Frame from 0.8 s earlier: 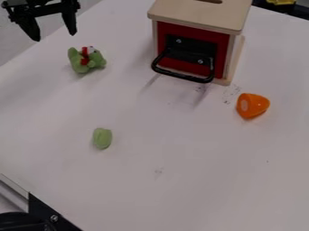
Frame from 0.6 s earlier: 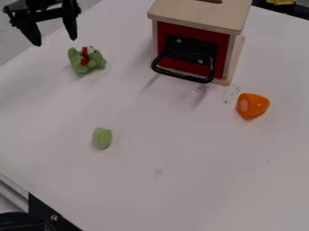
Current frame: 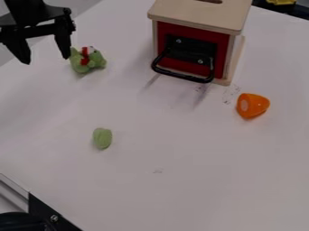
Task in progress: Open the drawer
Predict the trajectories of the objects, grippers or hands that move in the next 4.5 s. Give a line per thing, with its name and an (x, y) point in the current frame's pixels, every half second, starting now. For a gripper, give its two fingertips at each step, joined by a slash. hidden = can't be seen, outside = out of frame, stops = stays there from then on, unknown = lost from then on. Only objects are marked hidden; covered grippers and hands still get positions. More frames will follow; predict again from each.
red drawer with black handle: (191, 52) (191, 52) (191, 52) (191, 52) (191, 52) (189, 55) (185, 61) (182, 68) (181, 72) (180, 76)
black robot gripper: (27, 63)/(67, 58) (72, 77)/(110, 64) (123, 90)/(150, 68) (154, 91)/(171, 67) (173, 95)/(183, 71) (178, 98)/(184, 79) (173, 104)/(176, 92) (169, 116)/(175, 100) (168, 127)/(177, 102) (167, 135)/(180, 105)

